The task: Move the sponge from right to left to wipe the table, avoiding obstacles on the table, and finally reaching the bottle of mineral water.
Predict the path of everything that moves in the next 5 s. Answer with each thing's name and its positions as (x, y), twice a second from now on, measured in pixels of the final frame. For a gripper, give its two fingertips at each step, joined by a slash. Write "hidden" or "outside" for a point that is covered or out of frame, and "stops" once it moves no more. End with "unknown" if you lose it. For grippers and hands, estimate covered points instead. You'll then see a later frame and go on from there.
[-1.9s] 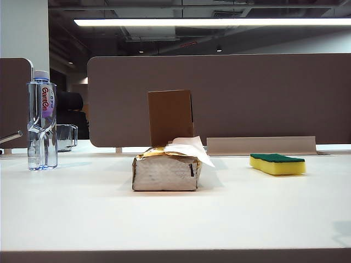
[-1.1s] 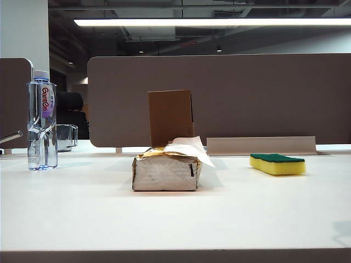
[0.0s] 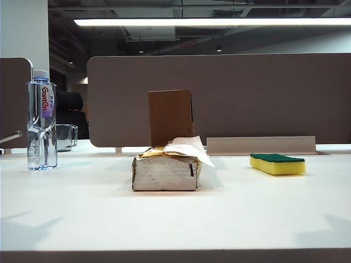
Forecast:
yellow and green sponge: (278, 164) (278, 164) (278, 164) (278, 164) (278, 164) (278, 164) (275, 164) (274, 164) (276, 163) (280, 163) (291, 167)
left gripper: outside outside outside outside (36, 0)/(18, 7) (42, 0)/(24, 7) (50, 0)/(32, 4) stops
right gripper: outside outside outside (301, 62)/(344, 87) (287, 100)/(325, 121) (275, 127)/(310, 144) (258, 151)/(295, 166) (261, 156)/(295, 169) (277, 160)/(288, 164) (283, 161)/(290, 164) (295, 164)/(302, 168)

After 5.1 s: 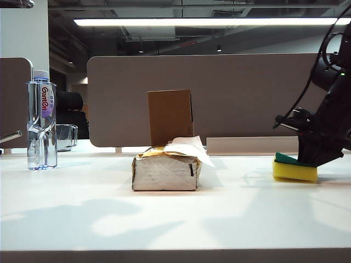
yellow and green sponge: (295, 168) (323, 179) (344, 193) hidden (348, 203) (290, 204) (180, 200) (130, 202) (111, 206) (116, 205) (116, 205)
left gripper: (51, 0)/(33, 4) (52, 0)/(35, 2) (52, 0)/(35, 2) (52, 0)/(34, 2) (52, 0)/(34, 2) (52, 0)/(34, 2) (52, 0)/(34, 2) (52, 0)/(34, 2) (52, 0)/(34, 2) (51, 0)/(33, 4) (47, 0)/(29, 13)
right gripper: (298, 165)/(306, 169) (327, 175)/(336, 179) outside outside (350, 197)/(350, 204) (295, 198)/(308, 205) (192, 195)/(201, 201) (145, 196)/(160, 204) (127, 187)/(159, 201) (135, 159)/(173, 173) outside

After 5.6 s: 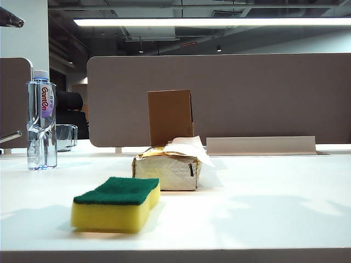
yellow and green sponge: (116, 205) (116, 205) (116, 205) (116, 205) (116, 205) (118, 205) (126, 205) (124, 206) (101, 202) (55, 198) (17, 194)
left gripper: (42, 0)/(24, 24) (41, 14)/(22, 57) (40, 32)/(21, 96) (72, 115)/(43, 161) (97, 153)/(71, 191) (123, 175)/(98, 202) (132, 197)/(107, 198) (123, 202)/(113, 202) (100, 198)/(90, 199) (54, 193)/(45, 195) (21, 192)/(13, 195)

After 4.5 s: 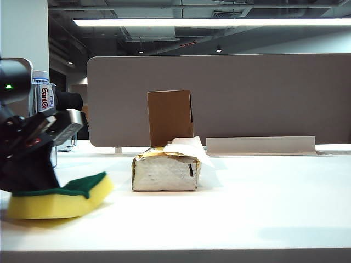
yellow and green sponge: (60, 198) (18, 195) (3, 188) (7, 179) (18, 171) (20, 169) (22, 171) stops
left gripper: (59, 193)/(50, 195) (21, 192)/(13, 195) outside (0, 170)/(0, 172) (12, 165)/(4, 167) (17, 164)/(6, 167) (16, 165)/(1, 169) (16, 155)/(0, 164) (35, 92)/(11, 102) (54, 38)/(30, 48) outside

